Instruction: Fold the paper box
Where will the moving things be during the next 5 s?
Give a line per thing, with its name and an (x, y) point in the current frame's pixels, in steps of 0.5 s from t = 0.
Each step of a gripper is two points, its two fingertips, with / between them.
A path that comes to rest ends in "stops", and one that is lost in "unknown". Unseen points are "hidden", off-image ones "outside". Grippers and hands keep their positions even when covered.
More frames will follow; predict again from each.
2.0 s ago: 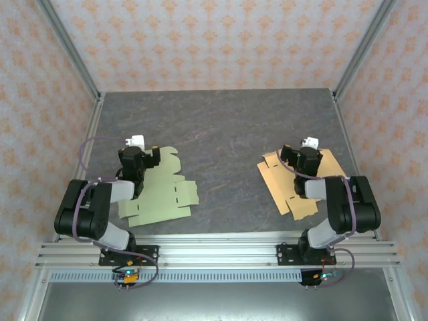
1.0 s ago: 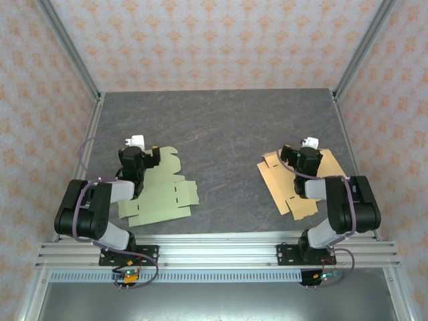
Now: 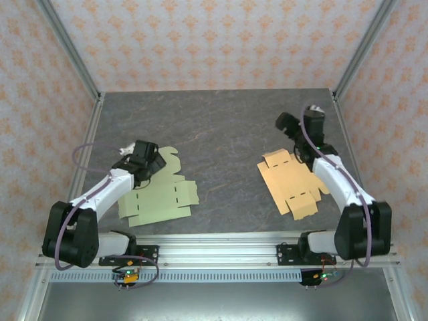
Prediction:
green paper box blank: (156, 187) (181, 173) (199, 163) (203, 160) (203, 162) (204, 165) (205, 168) (204, 170) (202, 171) (212, 146) (229, 104)
robot's left gripper: (137, 174)/(156, 161) (168, 170)/(187, 159) (194, 149)/(214, 142) (166, 180)/(187, 171) (168, 189)/(189, 180) (169, 180)/(190, 170) (171, 175)/(191, 165) (170, 173)/(190, 163) (170, 173)/(190, 161) (142, 142)/(160, 125) (139, 156)/(154, 138)
robot's right gripper: (283, 118)/(301, 129) (252, 134)/(268, 141) (250, 144)/(264, 149) (239, 145)/(250, 148) (226, 158)/(236, 159) (226, 167)/(234, 168) (220, 173)/(225, 174) (222, 177)/(227, 179) (222, 183)/(222, 183) (230, 149)/(230, 149) (226, 135)/(226, 135)

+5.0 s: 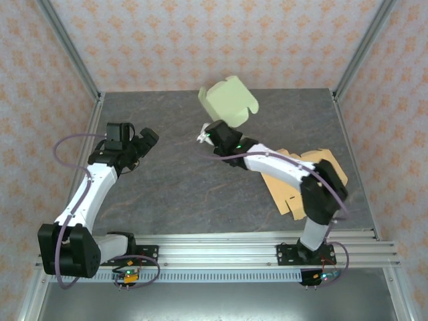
green paper box blank: (229, 104) (211, 138) (204, 148) (203, 148) (201, 154) (219, 166) (223, 162) (225, 160) (229, 160) (218, 152) (218, 152)
robot's left gripper: (139, 156)/(154, 138) (135, 162)/(147, 142) (146, 150)/(161, 133) (144, 147)/(162, 132) (146, 148)/(164, 137) (164, 155)/(180, 151) (167, 159)/(183, 157) (184, 160)/(194, 161) (193, 157)/(193, 157) (183, 153)/(183, 153) (182, 151)/(182, 151)
robot's right gripper: (227, 135)/(227, 135) (228, 175)/(231, 165) (243, 140)/(260, 148) (230, 154)/(237, 160) (234, 146)/(234, 146) (238, 143)/(238, 143) (245, 140)/(245, 140) (248, 140)/(248, 140) (242, 138)/(255, 137) (244, 120)/(251, 133) (208, 119)/(213, 133)

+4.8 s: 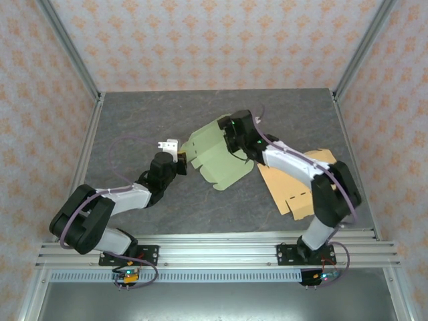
green paper box blank: (219, 151) (217, 154) (220, 155) (223, 150) (221, 147) (223, 150) (223, 153) (225, 154) stops
robot's left gripper: (183, 152)/(183, 152) (181, 152)/(181, 152) (174, 153)/(186, 153) (169, 158)/(182, 157) (185, 161)/(196, 163) (189, 160)/(200, 163) (188, 151)/(200, 153) (196, 149)/(207, 151) (195, 162)/(205, 164) (191, 158)/(201, 160) (192, 163)/(199, 165)
robot's right gripper: (221, 123)/(226, 138) (209, 126)/(211, 131) (216, 133)/(216, 133) (213, 128)/(213, 129) (210, 131)/(211, 132) (210, 134)/(211, 135) (212, 135)/(213, 136) (215, 135)/(216, 137) (215, 132)/(215, 133) (217, 138)/(218, 139) (216, 138)/(216, 140)

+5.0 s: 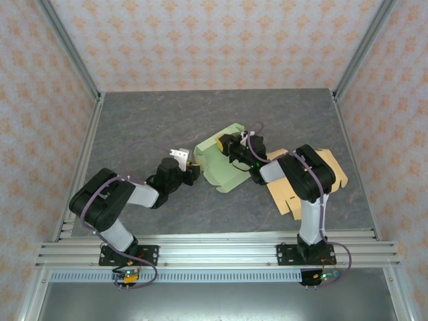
green paper box blank: (225, 157) (230, 154) (225, 159) (218, 165) (215, 170) (217, 172) (217, 173) (217, 174) (217, 175) (216, 177) (215, 178)
robot's left gripper: (191, 163)/(199, 165) (206, 156)/(210, 157) (199, 156)/(206, 158) (198, 155)/(200, 156) (199, 155)/(200, 156) (201, 156)/(203, 156) (203, 157)/(206, 158) (200, 158)/(206, 160) (203, 154)/(206, 154) (205, 152)/(208, 153) (206, 156)/(212, 159)
robot's right gripper: (216, 138)/(216, 140) (219, 135)/(219, 137) (218, 139)/(218, 141) (215, 144)/(215, 149) (221, 144)/(222, 152) (235, 114)/(245, 120) (211, 141)/(222, 142) (208, 148)/(216, 148) (207, 148)/(214, 148) (210, 147)/(215, 148) (213, 149)/(217, 150)

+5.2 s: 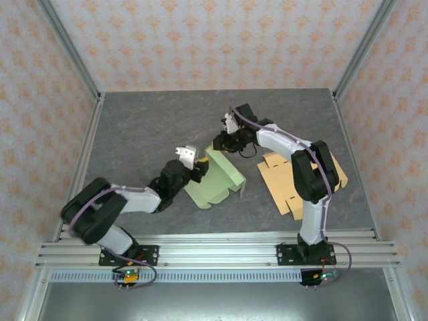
green paper box blank: (215, 179) (217, 180) (220, 182) (222, 183) (222, 183) (222, 183) (218, 183) (218, 183) (219, 184) (218, 185) (224, 188)
robot's left gripper: (198, 156)/(207, 159) (197, 158)/(206, 162) (210, 159)/(213, 161) (211, 159)/(217, 163) (198, 160)/(207, 165) (158, 149)/(170, 148) (153, 158)/(164, 155) (152, 157)/(163, 154) (153, 157)/(165, 155) (156, 155)/(167, 153) (156, 154)/(167, 153)
robot's right gripper: (213, 149)/(217, 150) (214, 150)/(219, 151) (215, 152)/(219, 153) (217, 151)/(225, 152) (216, 146)/(229, 144) (204, 153)/(220, 146) (213, 162)/(222, 156) (210, 161)/(224, 154) (210, 160)/(219, 156) (212, 163)/(219, 158) (216, 170)/(224, 161)

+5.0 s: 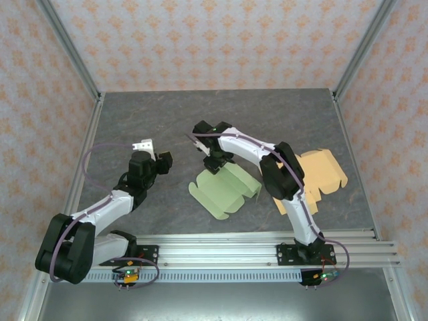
robot's left gripper: (156, 154)/(167, 153) (155, 156)/(167, 155) (153, 156)/(165, 155) (153, 156)/(164, 155) (152, 156)/(163, 155) (175, 154)/(186, 158) (208, 154)/(216, 162) (219, 156)/(226, 163) (203, 167)/(210, 173) (218, 157)/(225, 164) (210, 169)/(217, 175)
robot's right gripper: (216, 170)/(224, 161) (213, 164)/(226, 154) (214, 162)/(226, 153) (217, 169)/(228, 160) (216, 163)/(228, 154) (218, 164)/(233, 156) (231, 149)/(245, 148) (224, 150)/(234, 150) (218, 158)/(226, 158) (225, 155)/(231, 156) (220, 158)/(225, 159)

